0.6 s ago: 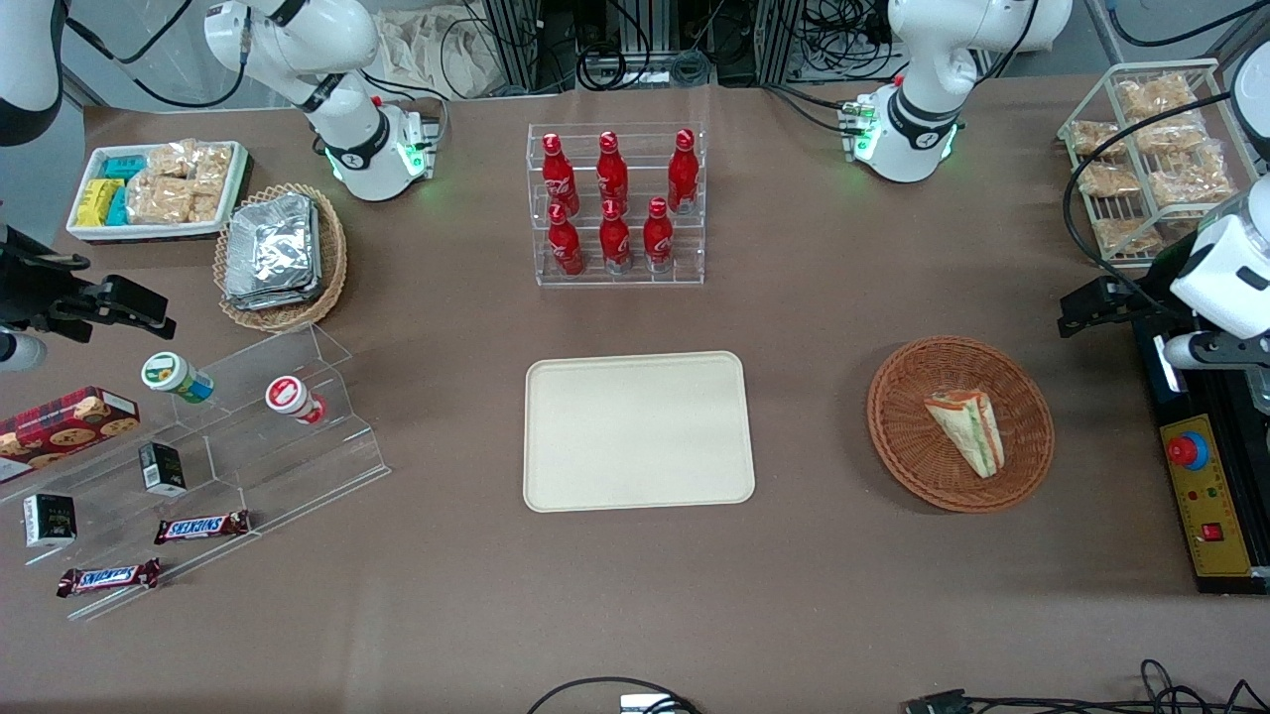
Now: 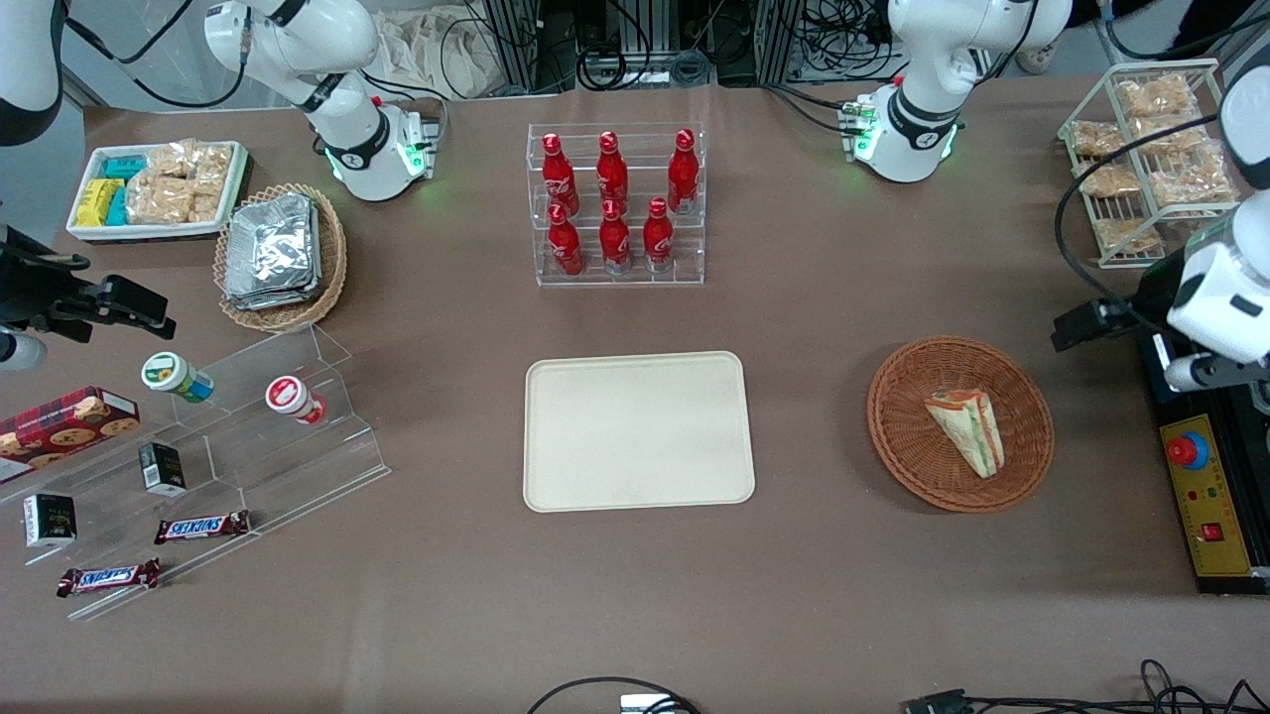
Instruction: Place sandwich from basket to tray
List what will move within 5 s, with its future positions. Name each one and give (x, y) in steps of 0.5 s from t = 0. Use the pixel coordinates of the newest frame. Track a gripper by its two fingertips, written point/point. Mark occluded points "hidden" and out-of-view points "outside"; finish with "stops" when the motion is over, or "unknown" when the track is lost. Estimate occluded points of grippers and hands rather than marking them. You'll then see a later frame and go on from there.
wrapped triangular sandwich: (968, 428) (968, 428) (968, 428) (968, 428) (969, 428) (971, 427) (980, 424) (998, 418) (980, 417) (845, 430) (743, 434)
gripper: (1058, 344)/(1132, 332) (1046, 381)/(1106, 353) (1003, 402)/(1050, 370) (976, 420)/(1015, 387) (961, 423)/(1000, 390) (960, 420)/(980, 403) (967, 419)/(975, 413) (1000, 408)/(1009, 402) (990, 398)/(1002, 394) (839, 420)/(851, 418) (735, 424)/(745, 422)

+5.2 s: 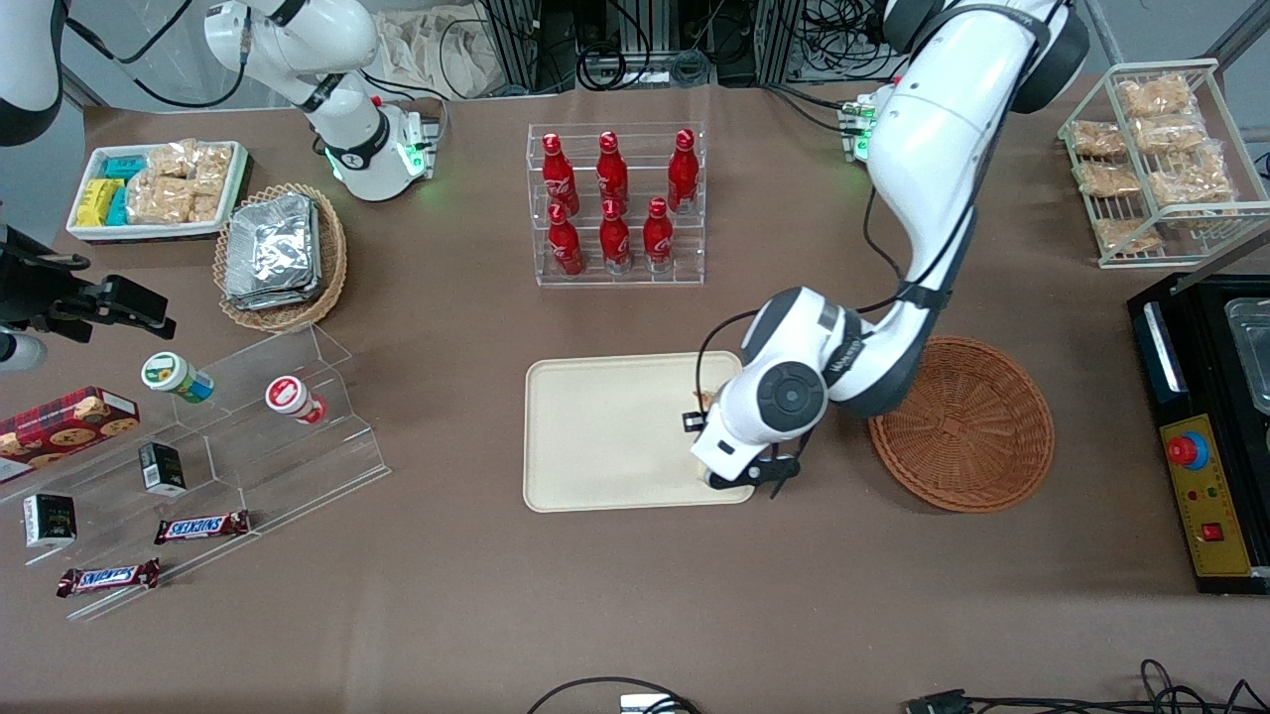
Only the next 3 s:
gripper: (710, 423)/(720, 421) (699, 415)/(711, 413) (686, 416)/(729, 411) (693, 404)/(748, 397) (761, 355)/(819, 353) (900, 345)/(965, 339) (1025, 363)/(1091, 347)

